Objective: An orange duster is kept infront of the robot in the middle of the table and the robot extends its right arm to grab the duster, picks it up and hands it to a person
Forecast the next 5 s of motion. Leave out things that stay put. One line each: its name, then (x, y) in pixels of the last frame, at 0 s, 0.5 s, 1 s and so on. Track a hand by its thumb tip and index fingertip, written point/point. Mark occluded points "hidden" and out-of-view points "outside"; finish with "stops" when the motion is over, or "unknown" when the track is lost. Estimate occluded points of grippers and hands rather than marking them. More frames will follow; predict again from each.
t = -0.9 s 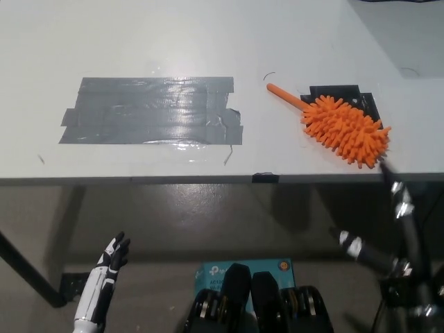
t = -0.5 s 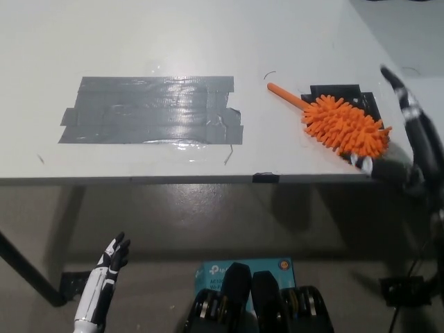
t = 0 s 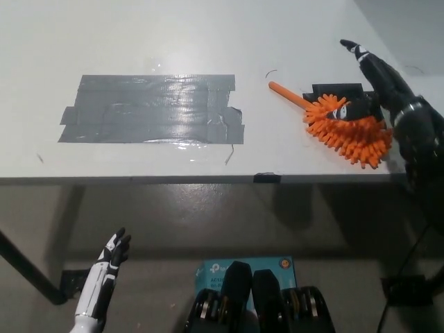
orange duster: (338, 126) (338, 126) (338, 126) (338, 126) (338, 126) (341, 125) (349, 117) (371, 115) (376, 114) (348, 99) (306, 92)
left robot hand: (129, 236)/(123, 228) (130, 229)/(124, 222) (130, 235)/(125, 215) (130, 232)/(124, 207) (128, 225)/(123, 202) (126, 223)/(123, 200) (126, 219)/(123, 196) (128, 220)/(124, 196) (129, 222)/(125, 200) (131, 223)/(126, 201) (133, 220)/(126, 197)
right robot hand: (327, 116)/(341, 42) (322, 134)/(319, 82) (317, 139)/(312, 90) (315, 147)/(316, 94) (324, 149)/(315, 100) (328, 135)/(324, 101) (336, 125)/(332, 91) (356, 110)/(361, 82) (367, 95)/(375, 76) (345, 75)/(346, 61) (303, 66)/(301, 54)

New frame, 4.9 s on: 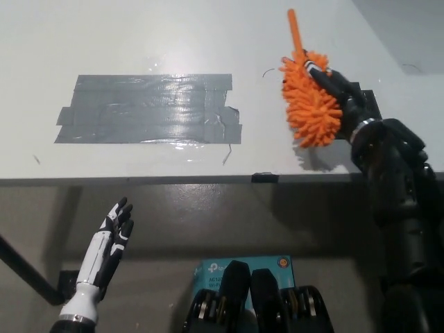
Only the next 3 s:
orange duster: (309, 90) (294, 102) (282, 110) hidden hidden hidden hidden
left robot hand: (132, 221)/(126, 198) (136, 220)/(126, 196) (139, 219)/(126, 194) (141, 217)/(126, 191) (142, 216)/(126, 191) (138, 220)/(127, 197) (132, 223)/(128, 201)
right robot hand: (307, 64)/(305, 51) (290, 75)/(286, 66) (277, 83)/(271, 76) (297, 80)/(276, 62) (315, 100)/(297, 88) (326, 179)/(347, 166) (331, 248)/(379, 207)

